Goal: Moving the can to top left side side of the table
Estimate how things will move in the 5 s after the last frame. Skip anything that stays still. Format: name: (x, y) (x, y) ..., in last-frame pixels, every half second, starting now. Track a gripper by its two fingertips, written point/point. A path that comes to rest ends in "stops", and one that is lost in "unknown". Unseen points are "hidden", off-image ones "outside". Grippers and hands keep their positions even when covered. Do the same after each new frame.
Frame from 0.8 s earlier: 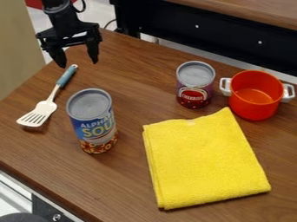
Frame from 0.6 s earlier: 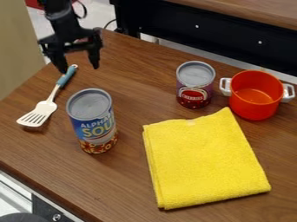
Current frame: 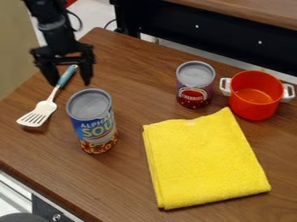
alphabet soup can: (93, 121) (93, 121) (93, 121) (93, 121) (93, 118) (96, 110) (103, 93) (111, 77) (117, 61) (118, 54) (119, 51)
black robot gripper: (54, 86)/(87, 85) (39, 95)/(74, 94) (35, 111)/(72, 112) (47, 133)/(84, 135) (58, 142)/(95, 145) (69, 128)/(105, 132) (79, 110)/(113, 114) (90, 95)/(122, 99) (98, 79)/(129, 82) (96, 74)/(128, 75) (91, 76)/(123, 76)

